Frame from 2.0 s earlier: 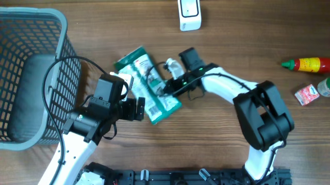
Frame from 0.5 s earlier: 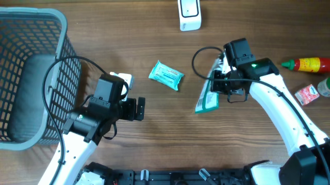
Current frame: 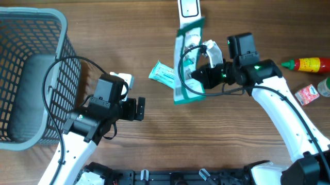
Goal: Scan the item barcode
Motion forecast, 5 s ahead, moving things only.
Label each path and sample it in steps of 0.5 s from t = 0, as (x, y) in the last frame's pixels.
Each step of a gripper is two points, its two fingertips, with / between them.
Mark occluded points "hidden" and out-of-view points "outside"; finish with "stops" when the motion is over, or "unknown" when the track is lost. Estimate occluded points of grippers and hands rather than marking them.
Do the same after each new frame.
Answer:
green glove package: (188, 62) (177, 78) (177, 80) (176, 77) (177, 75) (177, 75) (176, 76) (177, 77) (180, 78) (178, 76) (177, 75)
robot's left gripper: (118, 100)/(144, 104) (118, 100)/(144, 104) (118, 100)/(144, 104) (117, 100)/(144, 104) (121, 90)/(147, 95) (134, 67)/(158, 68) (145, 80)/(157, 69) (150, 84)/(160, 72) (152, 88)/(161, 74) (162, 84)/(170, 70) (168, 74)/(170, 70)
robot's right gripper: (191, 74)/(191, 74) (185, 90)/(185, 90) (188, 91)/(188, 91) (188, 87)/(188, 87) (187, 85)/(187, 85) (187, 85)/(187, 85) (187, 85)/(187, 85) (183, 85)/(183, 85) (186, 82)/(186, 82) (184, 80)/(184, 80) (184, 79)/(184, 79)

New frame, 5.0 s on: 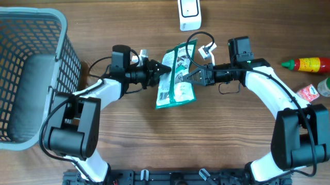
green glove package: (177, 75) (170, 80) (171, 68) (172, 63) (174, 62) (175, 59) (180, 58) (188, 59) (195, 60) (209, 61) (205, 63)
robot's left gripper: (168, 74)/(170, 70) (164, 68)/(164, 68) (164, 58)/(164, 58) (165, 51)/(165, 51) (164, 51)/(164, 50) (164, 50)/(164, 50) (164, 50)/(164, 50) (162, 51)/(164, 43) (159, 52)/(162, 42) (158, 70)/(170, 59) (128, 64)/(152, 57)
robot's right gripper: (184, 79)/(184, 79) (184, 82)/(193, 85) (182, 77)/(194, 81) (179, 65)/(186, 70) (170, 66)/(174, 71) (171, 64)/(173, 66) (172, 63)/(172, 63) (173, 61)/(173, 61) (187, 79)/(187, 79) (201, 81)/(201, 81) (199, 87)/(199, 87)

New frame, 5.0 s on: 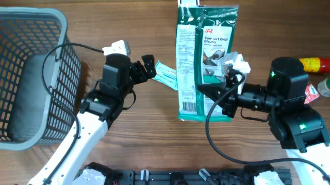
green glove package: (205, 63) (212, 45) (210, 18) hidden (195, 6) (196, 7) (219, 6) (304, 23) hidden (328, 35) (324, 36)
robot's right gripper: (199, 87)/(199, 87) (206, 62)/(206, 62) (205, 15)/(206, 15) outside (185, 3)/(185, 2) (187, 0)/(187, 0) outside (316, 8)/(317, 8) outside outside (315, 18)/outside

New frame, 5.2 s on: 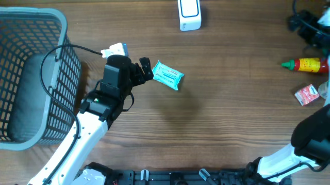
small teal wipes pack: (166, 75) (166, 75) (166, 75) (164, 76) (164, 77) (168, 77) (168, 77) (170, 73) (187, 69) (197, 67) (197, 66)
robot's right gripper: (282, 19)/(298, 33) (199, 49)/(215, 63) (172, 61)/(187, 68) (170, 72)/(181, 75) (181, 72)/(181, 72) (191, 61)/(202, 65) (173, 80)/(181, 85) (177, 83)/(177, 83) (204, 73)/(207, 76) (188, 60)/(205, 59) (190, 69)/(203, 65)

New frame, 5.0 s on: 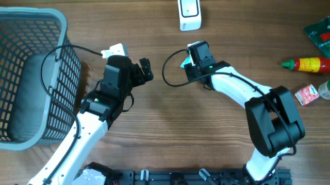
small teal wipes pack: (196, 66) (199, 65) (202, 65) (204, 64) (203, 67) (199, 72) (197, 76) (194, 80) stops
robot's right gripper: (190, 69)/(203, 65) (185, 72)/(197, 66) (191, 70)/(202, 65) (193, 70)/(204, 64) (198, 67)/(199, 66) (197, 67)/(199, 67) (188, 72)/(210, 65) (185, 90)/(205, 78) (193, 89)/(211, 78) (198, 87)/(206, 82) (201, 86)/(205, 84)

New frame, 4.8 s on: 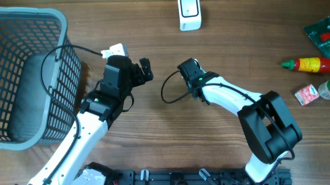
small teal wipes pack: (194, 78) (195, 78) (198, 60) (193, 60) (188, 63) (187, 65) (195, 48) (201, 54) (201, 46) (199, 31) (198, 17)
robot's right gripper: (202, 86)/(207, 83) (198, 85)/(201, 85) (198, 66)/(198, 65) (195, 67)/(194, 65) (189, 74)/(189, 72) (189, 76)/(188, 76) (198, 55)/(198, 54) (200, 63)/(201, 63) (219, 57)/(223, 56) (214, 31)/(218, 31) (200, 27)/(203, 26)

